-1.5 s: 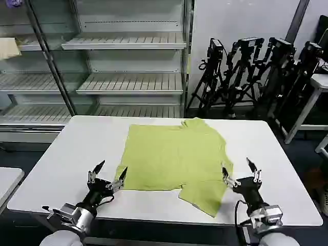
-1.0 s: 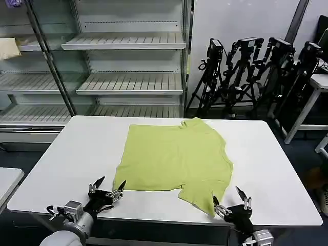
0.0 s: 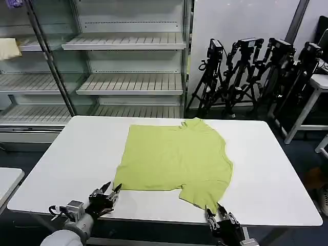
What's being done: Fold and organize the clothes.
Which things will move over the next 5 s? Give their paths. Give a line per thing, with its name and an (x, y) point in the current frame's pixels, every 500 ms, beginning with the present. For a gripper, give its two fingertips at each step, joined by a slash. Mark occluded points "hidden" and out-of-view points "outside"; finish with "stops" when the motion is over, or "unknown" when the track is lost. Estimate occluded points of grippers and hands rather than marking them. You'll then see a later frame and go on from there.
lime green T-shirt: (177, 161) (177, 158) (178, 154) (177, 149) (176, 146) (176, 146) (176, 146) (176, 147) (175, 150) (174, 159) (171, 166)
robot's left gripper: (116, 183)/(116, 183) (121, 178)/(121, 178) (125, 159)/(125, 159) (125, 150)/(125, 150) (126, 147)/(126, 147) (116, 147)/(132, 148) (115, 152)/(131, 154) (123, 160)/(123, 160) (122, 164)/(122, 164) (117, 175)/(117, 175) (97, 185)/(116, 192)
robot's right gripper: (210, 206)/(210, 206) (212, 194)/(212, 194) (211, 167)/(211, 167) (206, 149)/(206, 149) (208, 145)/(208, 145) (200, 148)/(216, 143) (215, 157)/(232, 153) (227, 165)/(227, 165) (225, 169)/(225, 169) (227, 178)/(227, 178) (216, 198)/(235, 191)

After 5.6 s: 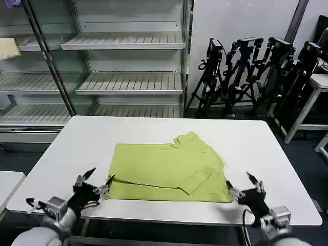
lime green T-shirt: (169, 172) (169, 172) (169, 172) (169, 172) (168, 171) (167, 171) (167, 172) (166, 174) (166, 177) (166, 179) (166, 180)
robot's left gripper: (96, 164)/(115, 171) (102, 145)/(119, 149) (108, 140)/(124, 143) (108, 138)/(123, 140) (118, 142)/(118, 142) (120, 141)/(121, 141) (116, 141)/(117, 141) (117, 150)/(117, 150) (118, 158)/(118, 158) (117, 159)/(117, 159) (115, 162)/(115, 162)
robot's right gripper: (222, 167)/(242, 163) (198, 138)/(215, 135) (189, 128)/(204, 125) (185, 131)/(199, 130) (191, 132)/(191, 132) (190, 132)/(190, 132) (191, 131)/(191, 131) (198, 142)/(198, 142) (205, 153)/(205, 153) (208, 157)/(208, 157) (209, 159)/(209, 159)

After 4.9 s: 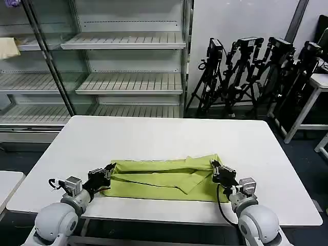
lime green T-shirt: (166, 180) (166, 180) (166, 180) (166, 180) (166, 180) (166, 180) (161, 180) (137, 179) (127, 177) (137, 177) (147, 178)
robot's left gripper: (115, 161)/(115, 161) (113, 165)/(113, 165) (103, 160)/(121, 166) (104, 164)/(121, 166) (110, 171)/(115, 171) (114, 174)/(115, 174) (114, 173)/(114, 173) (75, 165)/(75, 165) (85, 149)/(85, 149) (134, 154)/(134, 154) (153, 158)/(153, 158)
robot's right gripper: (210, 158)/(210, 158) (207, 163)/(207, 163) (201, 165)/(218, 160) (210, 161)/(229, 156) (215, 161)/(235, 156) (215, 162)/(235, 157) (214, 162)/(234, 158) (214, 162)/(234, 157) (217, 161)/(237, 156) (221, 160)/(241, 156) (221, 160)/(241, 155)

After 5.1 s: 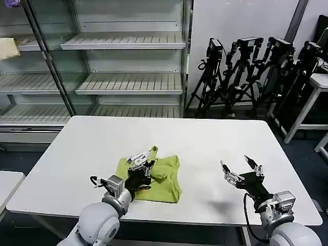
lime green T-shirt: (149, 178) (148, 178) (148, 179) (148, 179) (148, 179) (146, 179) (89, 170) (86, 172) (100, 175) (118, 175) (138, 174)
robot's left gripper: (153, 157)/(154, 158) (150, 147)/(168, 152) (126, 148)/(145, 150) (115, 167)/(132, 167) (123, 172)/(124, 172) (125, 171)/(125, 171) (79, 160)/(79, 160) (60, 144)/(61, 145) (117, 158)/(117, 158) (140, 162)/(140, 162) (148, 153)/(167, 154)
robot's right gripper: (221, 160)/(241, 155) (221, 160)/(241, 155) (220, 159)/(240, 155) (222, 160)/(241, 155) (220, 160)/(240, 155) (220, 160)/(240, 155) (219, 160)/(239, 155) (220, 161)/(240, 157) (221, 163)/(241, 158) (223, 160)/(243, 154) (227, 156)/(247, 151)

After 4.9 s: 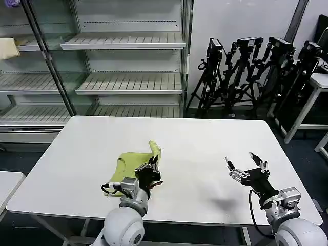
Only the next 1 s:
lime green T-shirt: (134, 173) (151, 176) (151, 176)
robot's left gripper: (148, 153)/(161, 155) (157, 146)/(177, 145) (121, 129)/(140, 131)
robot's right gripper: (226, 157)/(246, 152) (231, 151)/(252, 147) (228, 145)/(248, 141)

